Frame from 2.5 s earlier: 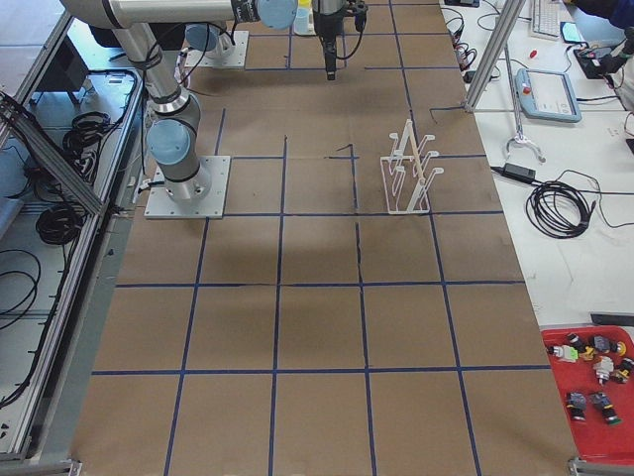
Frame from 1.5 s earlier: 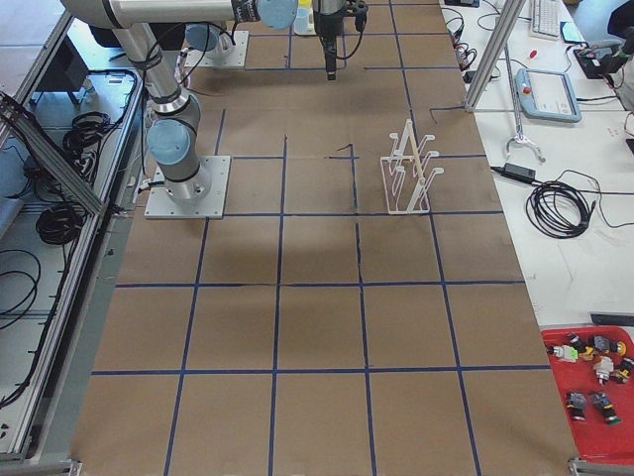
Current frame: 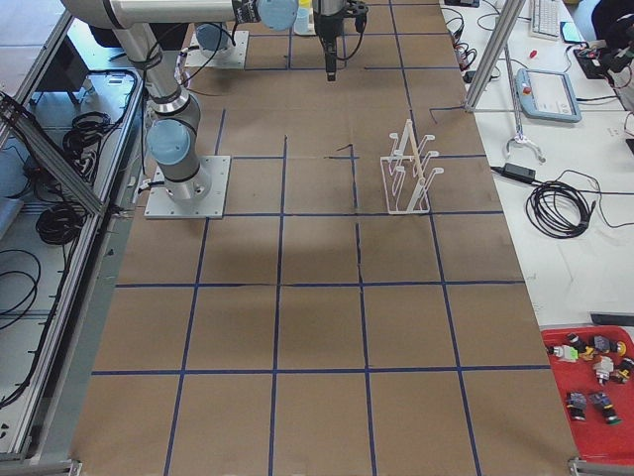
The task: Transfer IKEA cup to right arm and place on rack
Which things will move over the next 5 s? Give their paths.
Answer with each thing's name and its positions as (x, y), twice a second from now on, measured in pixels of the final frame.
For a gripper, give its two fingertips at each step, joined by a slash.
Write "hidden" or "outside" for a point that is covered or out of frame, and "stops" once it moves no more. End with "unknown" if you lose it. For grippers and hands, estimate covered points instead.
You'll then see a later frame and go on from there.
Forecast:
robot's left gripper: outside outside outside (345, 1)/(344, 12) (339, 14)/(338, 24) (333, 16)/(333, 26) (333, 17)/(333, 26) (335, 21)/(335, 21) (343, 5)/(343, 5) outside outside
robot's right gripper: (331, 60)/(331, 80) (331, 59)/(332, 79) (331, 60)/(331, 80) (331, 60)/(332, 80) (331, 61)/(332, 80) (332, 61)/(332, 80) (331, 62)/(331, 81) (331, 62)/(331, 81) (331, 60)/(332, 80) (344, 49)/(344, 71) (364, 34)/(357, 62)

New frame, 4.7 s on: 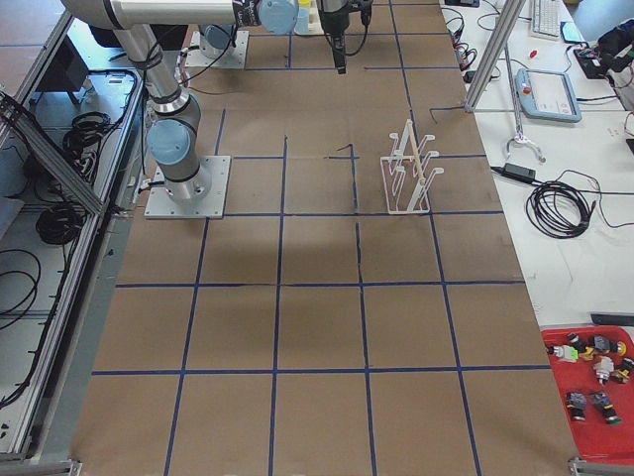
white cup: hidden hidden hidden (390, 1) (383, 8) (376, 16) (373, 22) (370, 27) stops
robot's left gripper: outside outside outside outside (371, 8)/(370, 9) (359, 25)/(358, 25) stops
robot's right gripper: (351, 43)/(349, 68) (366, 29)/(358, 59) (367, 23)/(355, 53) (370, 22)/(356, 49) (373, 30)/(359, 56) (367, 26)/(354, 51) (368, 27)/(353, 51) (372, 26)/(358, 50) (375, 25)/(361, 48) (377, 24)/(362, 47) (378, 21)/(364, 44)

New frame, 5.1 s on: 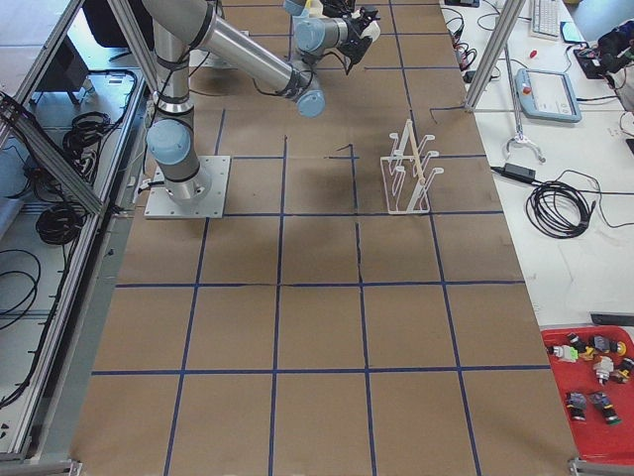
white cup: (369, 29) (369, 29) (369, 29) (369, 28) (369, 28) (378, 34) (392, 44) (407, 55) (421, 78) (428, 94) (435, 109)
robot's left gripper: (355, 25)/(355, 26) (355, 25)/(355, 26) (356, 25)/(355, 25) (356, 25)/(356, 25) (363, 21)/(350, 25) (366, 14)/(348, 20) outside/(356, 4) outside/(372, 5) (390, 5)/(384, 12) (389, 9)/(386, 20) outside/(354, 9)
robot's right gripper: (378, 20)/(364, 43) (379, 19)/(366, 41) (379, 22)/(366, 41) (378, 23)/(368, 40) (378, 23)/(368, 39) (379, 22)/(368, 38) (392, 24)/(382, 41) (412, 41)/(407, 63) (425, 65)/(426, 86) (437, 84)/(443, 100) (442, 101)/(449, 116)

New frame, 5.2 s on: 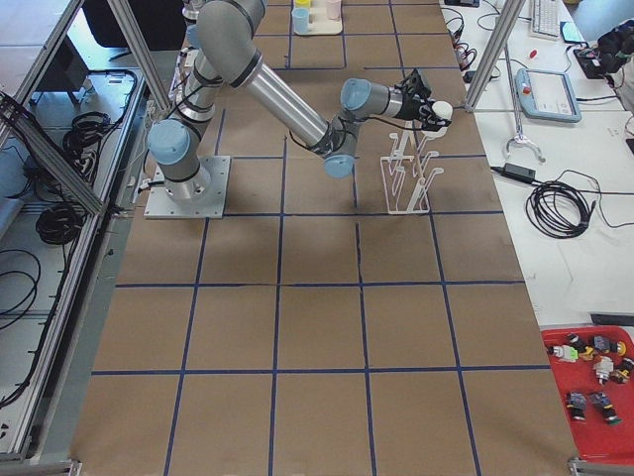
white cup: (438, 117) (434, 127) (431, 137) (428, 147) stops
robot's left gripper: outside/(339, 3) outside outside outside outside outside/(300, 4) (305, 8)/(304, 18) (306, 15)/(305, 25) (306, 17)/(304, 26) (305, 22)/(305, 24) (305, 11)/(305, 11)
robot's right gripper: (443, 107)/(450, 122) (442, 113)/(449, 128) (440, 115)/(447, 130) (437, 112)/(446, 133) (439, 109)/(447, 130) (441, 88)/(452, 109) (432, 54)/(443, 75) (417, 34)/(422, 63) (411, 21)/(409, 55) (409, 17)/(400, 49) (404, 20)/(393, 50)

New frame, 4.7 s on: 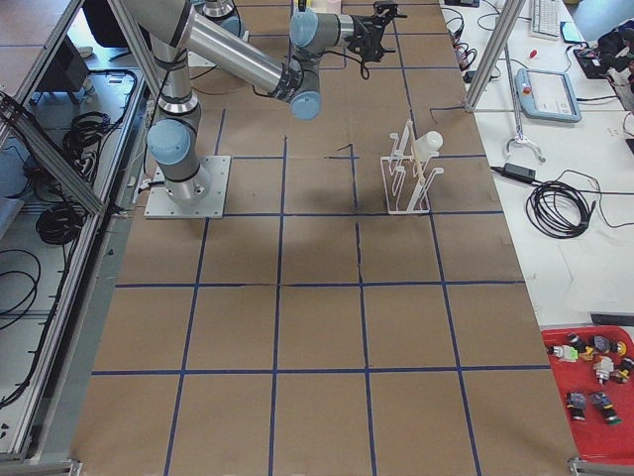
light blue cup: hidden hidden hidden hidden hidden hidden hidden (380, 4) (373, 7) (366, 10) (364, 11)
robot's left gripper: (305, 22)/(305, 22) (305, 2)/(305, 2) outside outside outside outside outside (367, 7)/(367, 7) (360, 12)/(359, 12) (356, 14)/(355, 14) (355, 15)/(354, 15)
robot's right gripper: (406, 19)/(396, 50) (404, 21)/(393, 50) (404, 20)/(392, 50) (403, 20)/(392, 49) (403, 21)/(392, 50) (403, 22)/(392, 52) (403, 24)/(391, 53) (401, 26)/(389, 54) (397, 29)/(383, 54) (386, 36)/(372, 59) (380, 32)/(364, 53)

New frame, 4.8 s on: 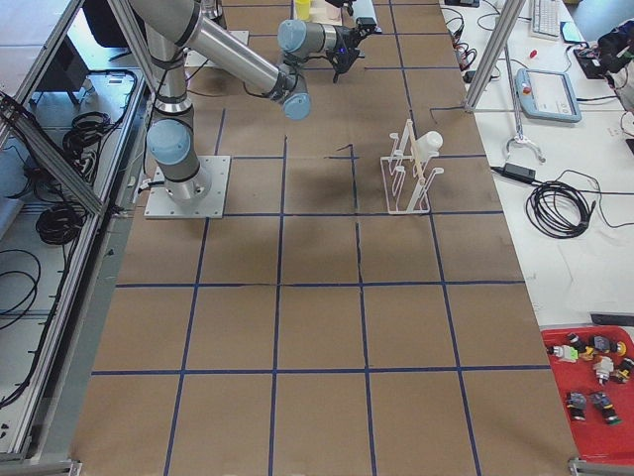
light blue cup: (364, 11) (364, 11) (364, 13) (365, 17) (366, 20) (366, 20) stops
robot's right gripper: (381, 34)/(366, 56) (379, 30)/(363, 50) (377, 26)/(361, 45) (374, 23)/(358, 42) (373, 19)/(358, 39) (377, 15)/(361, 34) (379, 14)/(364, 34) stops

